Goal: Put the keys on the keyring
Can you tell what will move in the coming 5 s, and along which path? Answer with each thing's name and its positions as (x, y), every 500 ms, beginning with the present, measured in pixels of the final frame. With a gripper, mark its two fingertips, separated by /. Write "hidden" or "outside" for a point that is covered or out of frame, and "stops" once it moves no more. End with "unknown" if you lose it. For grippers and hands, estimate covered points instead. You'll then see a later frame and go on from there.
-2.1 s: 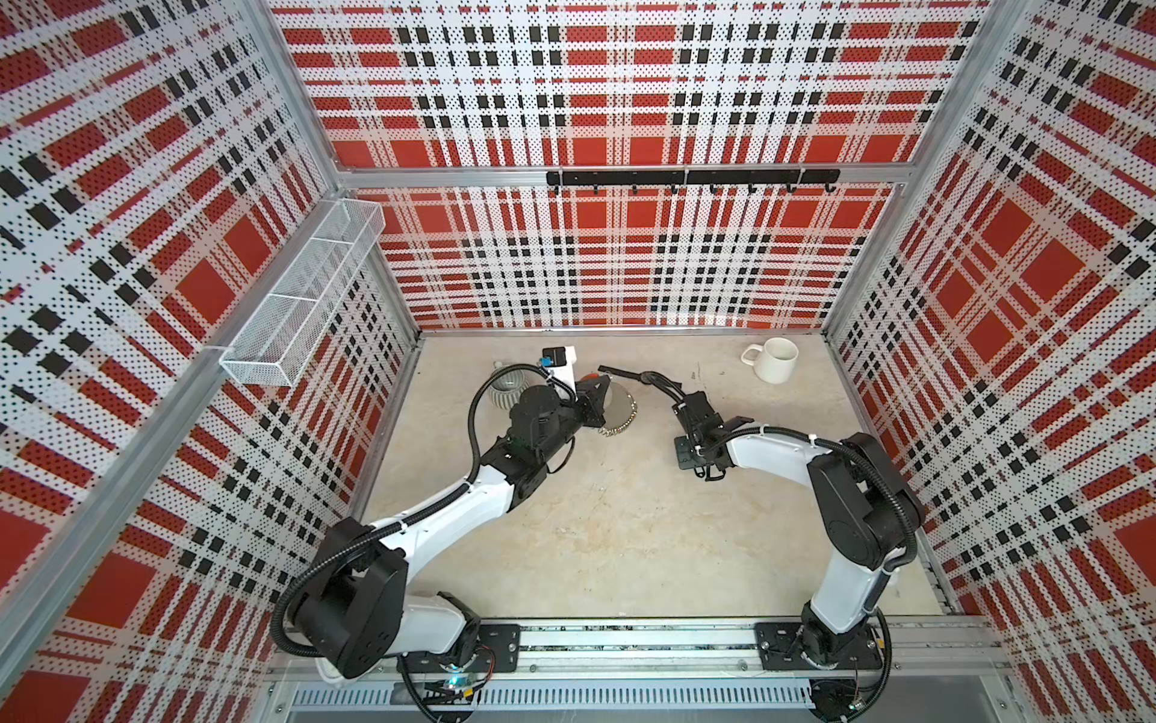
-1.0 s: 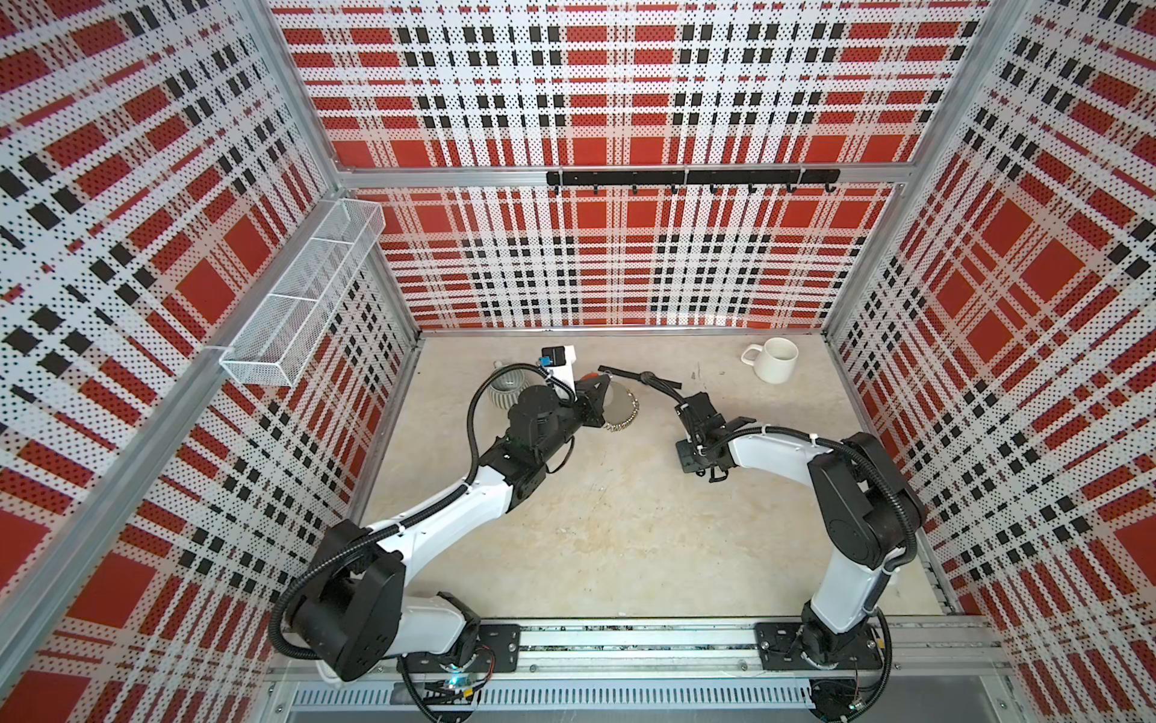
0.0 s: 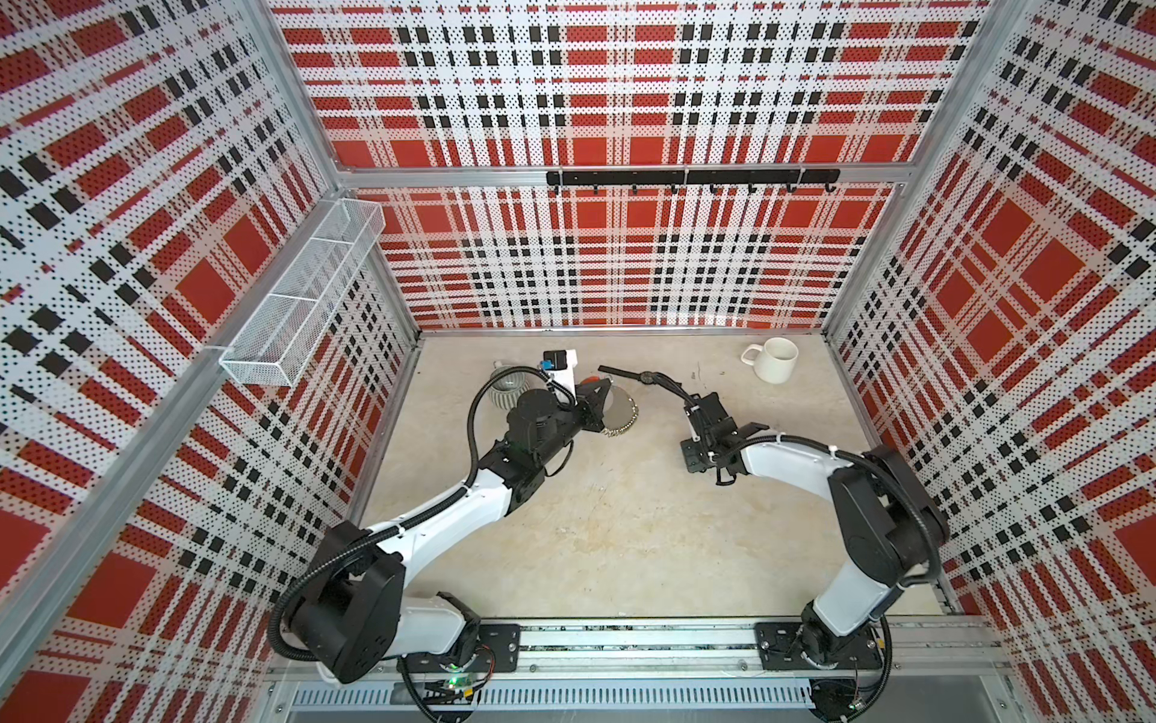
large metal keyring with red handle: (614, 407) (620, 408) (641, 425) (638, 418) (641, 415) (644, 413) (647, 410) (646, 410) (644, 410) (641, 410) (639, 398)
small dark key: hidden (681, 427) (674, 427) (683, 410) (673, 402) (663, 395) (654, 387) (652, 387) (653, 386) (654, 385) (648, 376)
robot's left gripper: (608, 383)/(609, 383) (619, 382)/(620, 382) (631, 399)/(632, 400) (628, 396)/(629, 397) (630, 398)/(630, 399) (642, 395)/(642, 395) (645, 390)/(645, 390) (645, 390)/(646, 391) (643, 390)/(644, 391) (641, 387)/(642, 387) (633, 373)/(633, 374)
robot's right gripper: (698, 450)/(699, 450) (687, 420)/(688, 420) (679, 418)/(679, 418) (686, 402)/(687, 402) (668, 397)/(668, 396) (659, 391)/(660, 391) (653, 389)/(654, 388) (653, 386)/(654, 386) (655, 386)/(655, 386) (655, 382)/(656, 382) (658, 356)/(659, 356)

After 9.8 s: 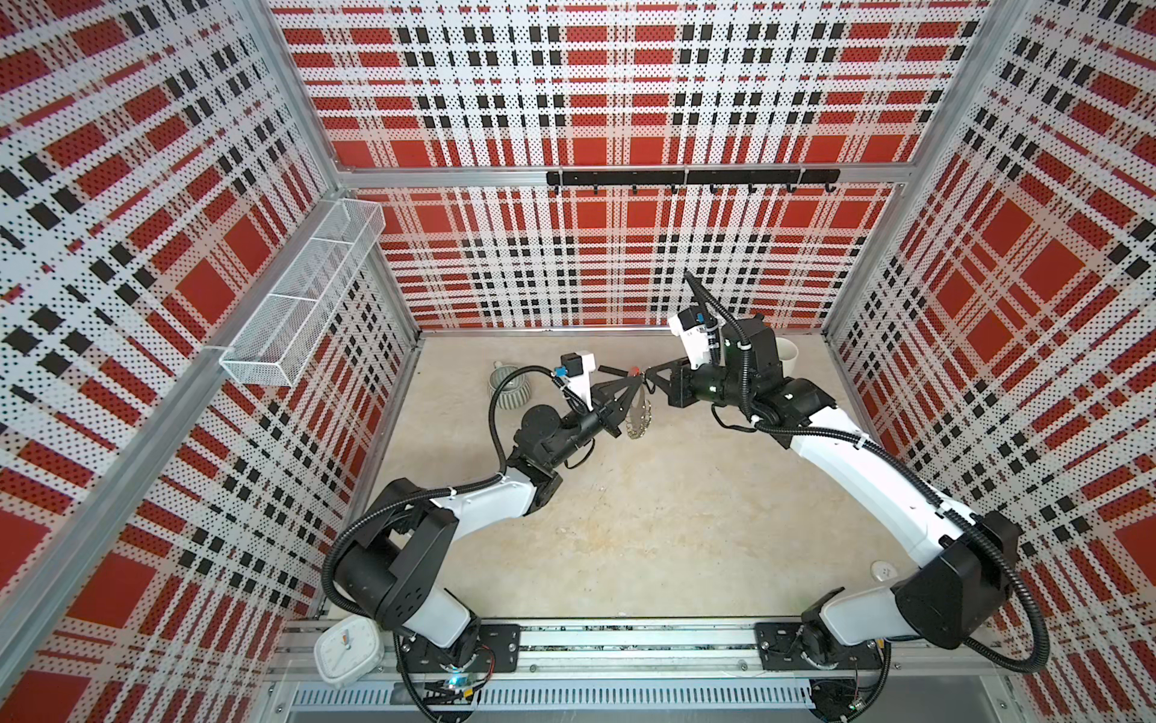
robot's right gripper: (649, 373)/(650, 372) (644, 388)/(644, 387) (649, 394)/(662, 390) (647, 351)/(655, 344) (635, 359)/(639, 353) stops

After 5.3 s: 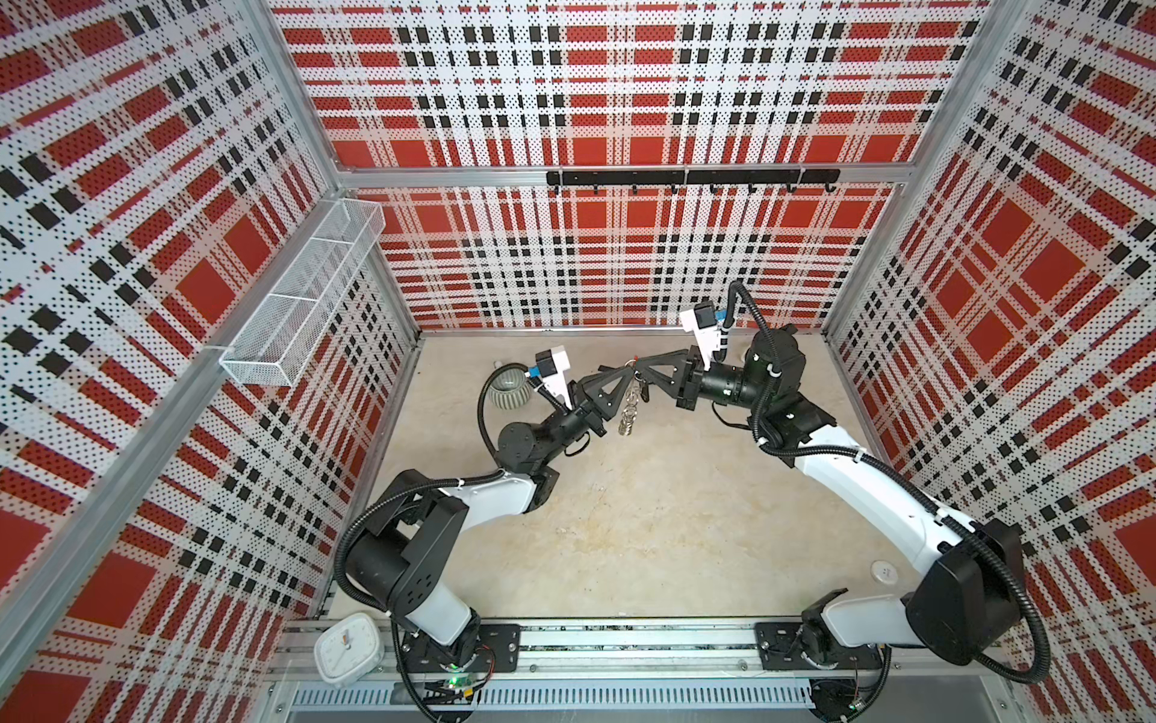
robot's right gripper: (638, 364)/(638, 363) (639, 365)/(639, 364) (653, 358)/(653, 357) (653, 381)/(654, 380) (646, 384)/(647, 383) (642, 387)/(643, 386) (642, 385)/(642, 384) (639, 381)/(649, 369) (665, 369)/(678, 361) (656, 373)/(661, 367) (650, 372)/(654, 365)

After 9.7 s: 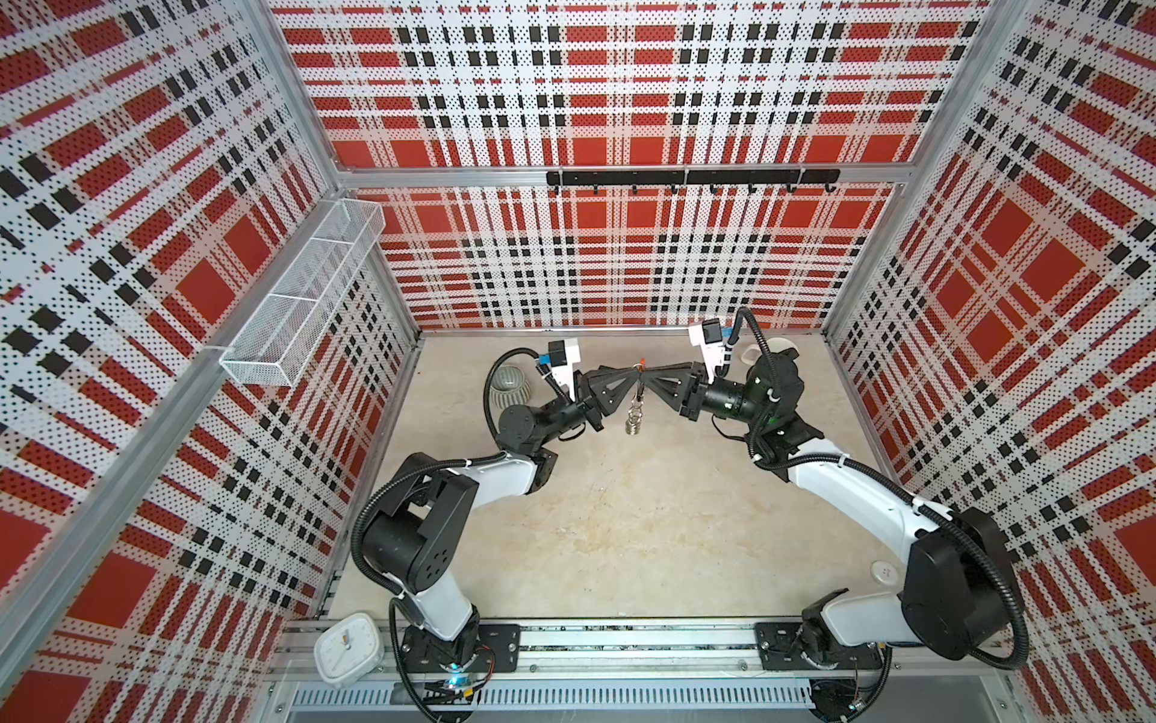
large metal keyring with red handle: (636, 398) (638, 401) (639, 405) (639, 407) (639, 405) (639, 405) (641, 406) (652, 398) (648, 411) (644, 422) (639, 429)
robot's left gripper: (638, 372)/(638, 372) (639, 373)/(639, 374) (641, 375)/(641, 376) (641, 377)/(642, 377) (641, 376)/(642, 377) (641, 376)/(642, 377) (635, 371)/(637, 376) (604, 374)/(608, 382) (628, 384)/(631, 392) (633, 389)/(637, 397) (633, 391)/(636, 401)
robot's right gripper: (641, 377)/(642, 374) (646, 379)/(653, 370) (646, 363)/(648, 359) (647, 367)/(651, 361) (648, 375)/(651, 368) (647, 374)/(649, 371) (647, 373)/(648, 372) (656, 373)/(657, 372) (648, 399)/(649, 398) stops

